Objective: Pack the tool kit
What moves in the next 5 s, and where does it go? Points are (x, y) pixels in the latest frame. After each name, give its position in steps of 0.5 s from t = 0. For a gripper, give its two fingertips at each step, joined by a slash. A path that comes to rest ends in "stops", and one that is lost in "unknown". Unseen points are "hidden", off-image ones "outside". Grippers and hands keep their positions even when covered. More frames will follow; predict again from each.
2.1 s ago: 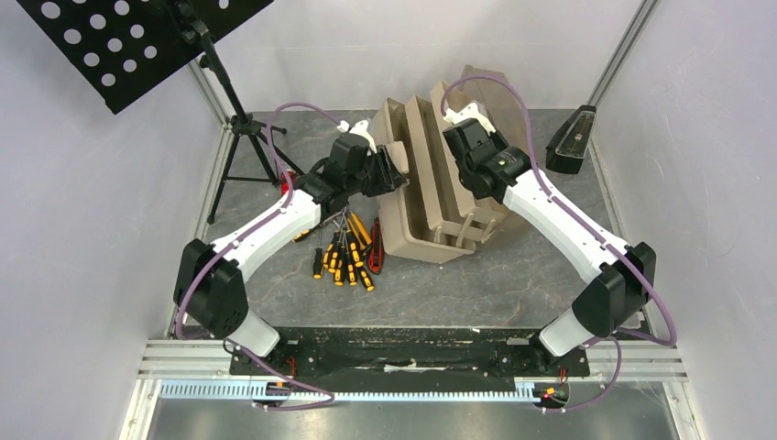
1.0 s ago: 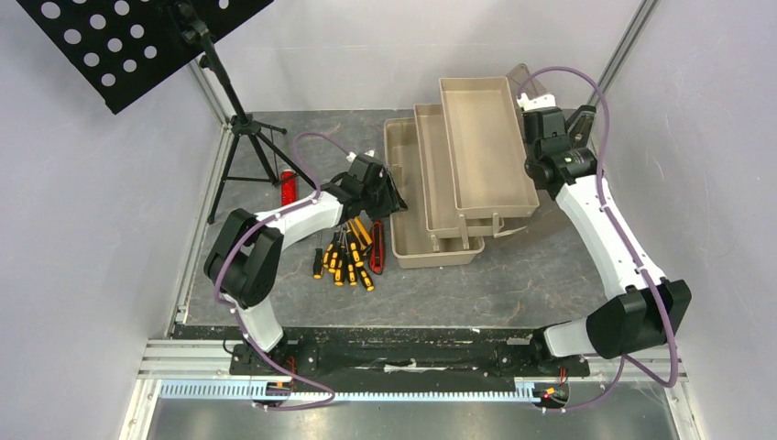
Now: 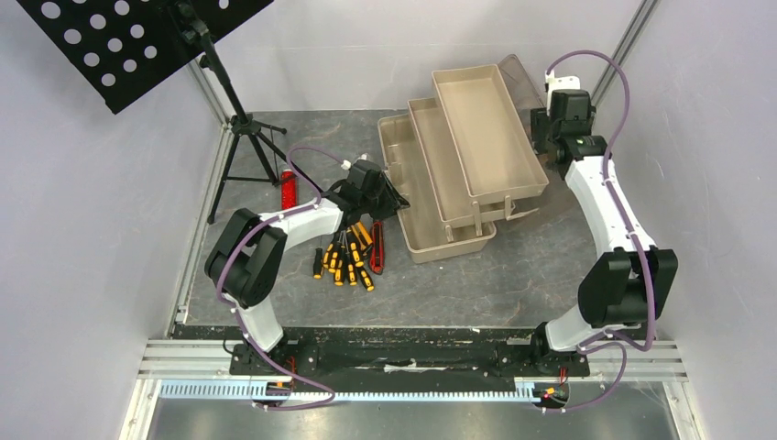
beige cantilever toolbox: (469, 163) (482, 163) stops
black and yellow screwdriver: (352, 242) (352, 242) (352, 242) (352, 242) (352, 242) (352, 242) (353, 241) (351, 236) (386, 219) (426, 200) (437, 212)
robot's left gripper: (401, 210)/(409, 205) (406, 211)/(413, 207) (403, 215)/(419, 203) (359, 176)/(385, 167) (335, 224)/(364, 220) (348, 242)/(362, 239) (351, 253)/(362, 250) (351, 250)/(360, 247) (371, 215)/(380, 212) (435, 206)/(443, 203) (435, 221)/(447, 216)
robot's right gripper: (546, 141)/(575, 138) (569, 125)/(615, 127) (547, 158)/(592, 158) (513, 180)/(557, 174) (519, 199)/(562, 198) (512, 209)/(554, 206) (514, 213)/(556, 210) (516, 214)/(558, 212) stops

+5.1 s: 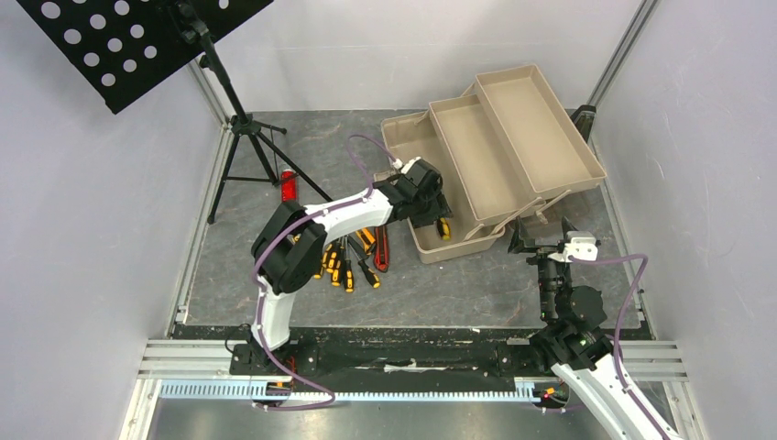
black and yellow screwdriver: (438, 215) (455, 202) stops
black and yellow screwdriver: (331, 247) (331, 247) (331, 247) (331, 247) (331, 247) (329, 246) (348, 208) (418, 198) (442, 208) (442, 215) (442, 215)
robot's left gripper: (433, 221)/(450, 215) (422, 202)/(449, 192) (350, 220)/(379, 217) (328, 246)/(349, 243) (335, 252)/(340, 251) (337, 253)/(341, 252) (349, 222)/(352, 220) (422, 192)/(425, 190) (440, 209)/(447, 205) (429, 203)/(452, 191) (362, 202)/(393, 200)

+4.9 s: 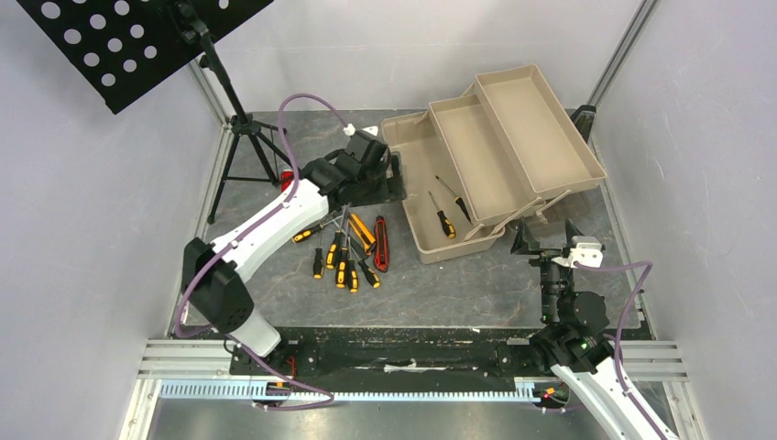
black and yellow screwdriver: (314, 228) (314, 228) (314, 228) (319, 236) (346, 232) (390, 218) (435, 205) (427, 211) stops
robot's left gripper: (374, 199)/(404, 195) (305, 217)/(330, 226) (305, 229)/(320, 236) (317, 238)/(321, 240) (329, 229)/(333, 230) (388, 199)/(392, 198) (437, 201)/(441, 199) (429, 205)/(449, 199) (393, 203)/(418, 199) (351, 247)/(374, 244) (300, 258)/(318, 250)

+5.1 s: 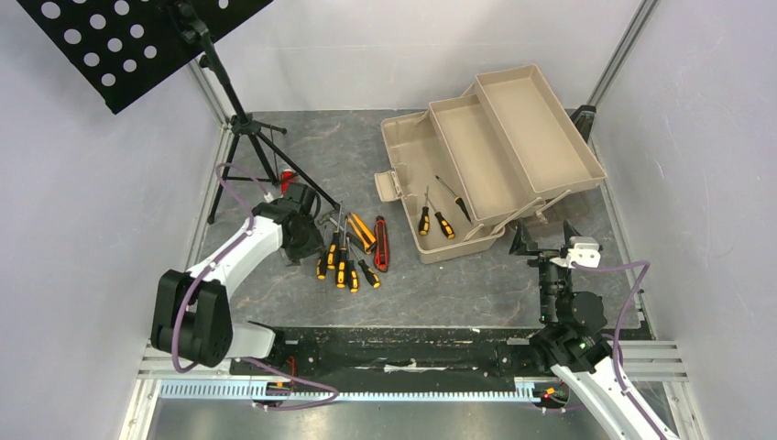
black and yellow screwdriver: (323, 258) (321, 258) (336, 238) (366, 205) (416, 206) (432, 208) (425, 211) stops
robot's left gripper: (300, 262)/(319, 254) (312, 270)/(327, 263) (323, 257)/(327, 255) (369, 220)/(373, 218) (429, 210)/(433, 208) (432, 216)/(449, 209) (405, 209)/(430, 203) (335, 232)/(361, 227) (325, 240)/(342, 236) (326, 248)/(339, 245) (330, 248)/(335, 246)

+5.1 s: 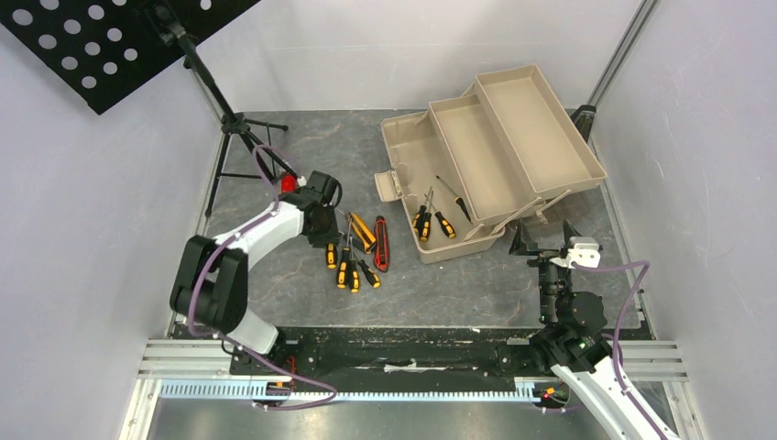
black and yellow screwdriver: (330, 237) (349, 220) (397, 198) (437, 205) (438, 217) stops
black and yellow screwdriver: (345, 259) (345, 259) (345, 259) (345, 259) (345, 259) (345, 259) (345, 259) (343, 259) (336, 258) (341, 250) (369, 228)
robot's left gripper: (329, 245)/(335, 244) (350, 227)/(355, 225) (404, 201)/(409, 199) (438, 210)/(445, 207) (433, 211)/(452, 203) (399, 209)/(422, 205) (348, 245)/(371, 245) (331, 262)/(349, 261) (322, 271)/(337, 268) (330, 270)/(339, 268) (360, 240)/(368, 238)

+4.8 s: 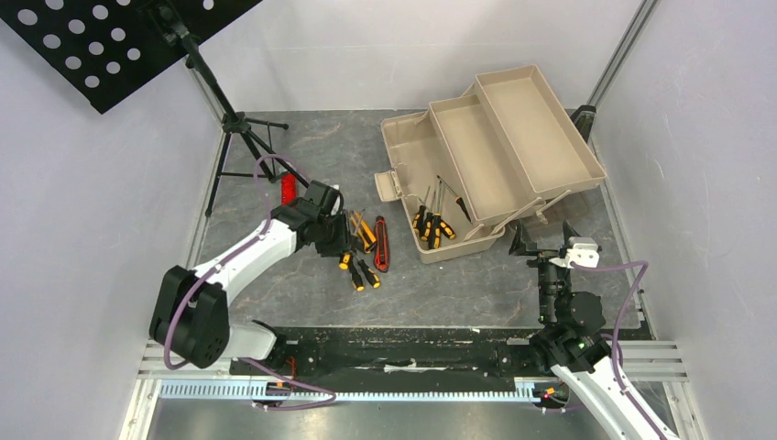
black and yellow screwdriver: (351, 242) (399, 205) (420, 199) (441, 214) (456, 219) stops
black and yellow screwdriver: (351, 269) (351, 269) (351, 269) (351, 269) (351, 269) (351, 269) (351, 269) (339, 271) (343, 251) (392, 210) (434, 199)
robot's left gripper: (345, 254)/(354, 252) (391, 216)/(399, 213) (414, 209)/(422, 206) (424, 212)/(444, 202) (391, 213)/(414, 204) (350, 250)/(373, 242) (342, 270)/(358, 265) (345, 273)/(350, 270) (340, 257)/(343, 255) (385, 216)/(388, 214) (436, 201)/(438, 199)

